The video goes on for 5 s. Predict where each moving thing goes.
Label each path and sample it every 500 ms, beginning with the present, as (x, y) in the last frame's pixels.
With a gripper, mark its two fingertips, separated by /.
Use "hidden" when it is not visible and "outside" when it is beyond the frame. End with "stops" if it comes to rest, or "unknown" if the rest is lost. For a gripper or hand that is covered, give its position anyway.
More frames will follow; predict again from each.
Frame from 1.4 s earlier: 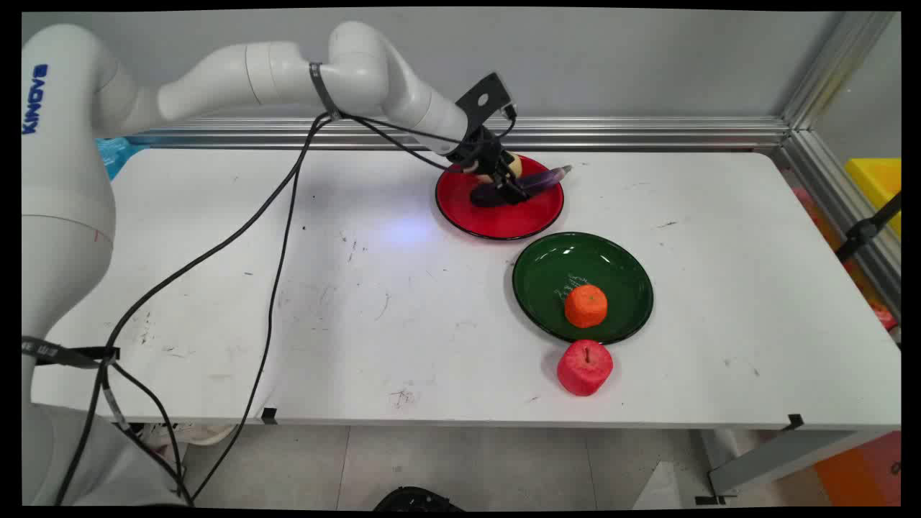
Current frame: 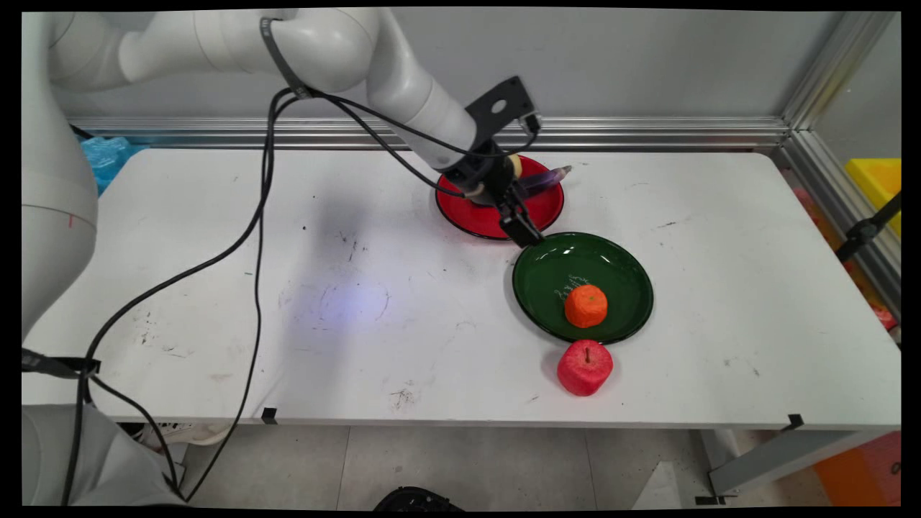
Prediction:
orange fruit: (586, 305) (586, 305) (586, 305) (586, 305) (586, 305) (586, 305) (585, 289) (585, 273) (584, 256) (541, 221) (523, 204)
robot gripper: (534, 245)/(530, 217) (571, 256)/(567, 228) (588, 279)/(586, 251) (594, 305)/(593, 276) (597, 321)/(597, 292) (594, 334)/(594, 299) (592, 314)/(593, 283) (590, 292)/(591, 265) (587, 269)/(589, 248) (545, 232)/(545, 212) (527, 215)/(527, 195)

